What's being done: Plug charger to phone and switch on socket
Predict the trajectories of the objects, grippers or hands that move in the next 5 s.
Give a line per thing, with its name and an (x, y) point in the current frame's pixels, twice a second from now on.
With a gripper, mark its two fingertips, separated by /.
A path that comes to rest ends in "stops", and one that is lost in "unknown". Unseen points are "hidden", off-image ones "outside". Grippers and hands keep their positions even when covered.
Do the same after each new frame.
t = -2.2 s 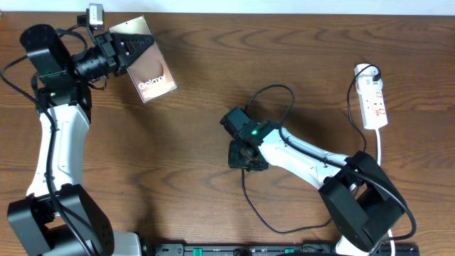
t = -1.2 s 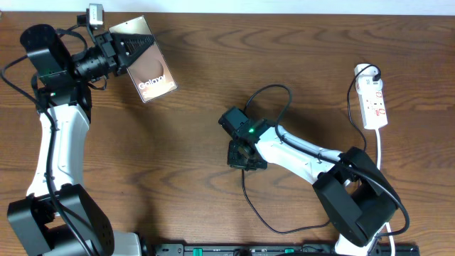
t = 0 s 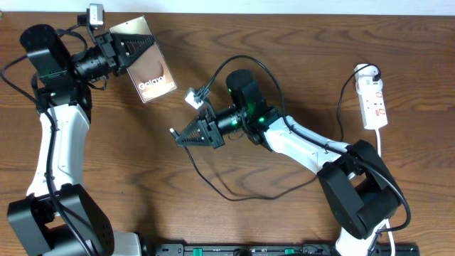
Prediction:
Galaxy smartphone: (144, 59) (142, 55) (141, 53) (142, 53) (147, 54) (149, 56) (151, 57) (155, 57) stops
black charger cable: (279, 192) (275, 182) (273, 176) (272, 176) (267, 176) (265, 174) stops
robot's left gripper: (152, 40)/(152, 39) (151, 37)/(151, 37) (149, 32)/(149, 32) (149, 32)/(149, 32) (156, 34)/(156, 34) (159, 35)/(159, 35) (161, 37)/(161, 36) (165, 37)/(166, 37) stops
robot's right gripper: (178, 142)/(178, 142) (172, 121)/(172, 121) (185, 106)/(185, 106) (184, 113)/(184, 113) (176, 118)/(176, 118) (174, 114)/(174, 114) (174, 112)/(174, 112) (174, 112)/(174, 112) (175, 111)/(175, 111) stops

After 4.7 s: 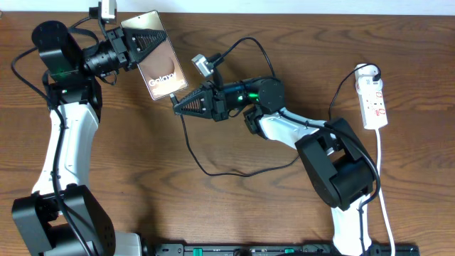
Galaxy smartphone: (154, 55) (154, 55) (152, 54) (153, 54) (155, 53) (155, 53) (152, 54) (150, 65) (148, 82) (149, 99) (154, 117)
black charger cable: (263, 171) (264, 171) (264, 171) (263, 170) (263, 170) (263, 170) (263, 170) (264, 172) (268, 175) (272, 180) (276, 189)
robot's left gripper: (164, 36)/(165, 35) (164, 35)/(164, 35) (163, 35)/(163, 34) (166, 34)/(166, 34) (166, 34)/(166, 34) (166, 34)/(166, 34) (162, 34)/(162, 34) (160, 36)/(160, 36) (158, 62)/(158, 62) (150, 91)/(150, 91) (157, 105)/(158, 104)
robot's right gripper: (177, 109)/(177, 109) (178, 108)/(178, 108) (177, 105)/(177, 105) (176, 102)/(176, 102) (176, 101)/(176, 101) (176, 101)/(176, 101) (176, 93)/(175, 92) (178, 92)/(174, 86) (188, 85)/(184, 79) (192, 82)/(190, 78) (192, 83)/(190, 78)

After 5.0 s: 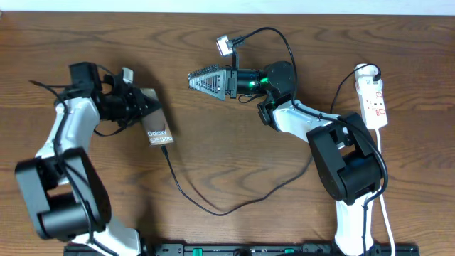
Galaxy smartphone: (154, 117) (159, 129) (159, 130) (157, 130) (155, 130) (154, 130) (154, 130) (158, 129) (157, 129) (159, 129) (165, 129)
black charger cable: (276, 189) (279, 193) (279, 194) (278, 195) (278, 195) (277, 195) (278, 195) (279, 195) (280, 196) (280, 196) (286, 198)
robot's left gripper: (157, 105)/(158, 104) (161, 119)/(162, 119) (158, 120)/(159, 120) (156, 119)/(159, 116) (153, 119)/(161, 114) (151, 121)/(161, 114) (149, 121)/(163, 111) (147, 122)/(163, 111) (139, 125)/(156, 114) (137, 126)/(155, 115) (143, 111)/(163, 99)

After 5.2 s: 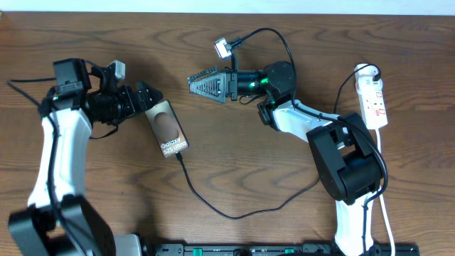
robot's left gripper: (138, 106)/(161, 95) (145, 91)/(168, 95) (151, 95)/(173, 107) (149, 94)/(172, 106) stops
robot's right gripper: (193, 87)/(190, 81) (196, 84)/(197, 84) (217, 88)/(235, 96) (339, 70)/(370, 86) (396, 92)/(429, 110) (366, 92)/(394, 101) (359, 91)/(385, 97) (356, 92)/(381, 96) (357, 89)/(383, 92) (353, 90)/(379, 93) (353, 89)/(378, 92)

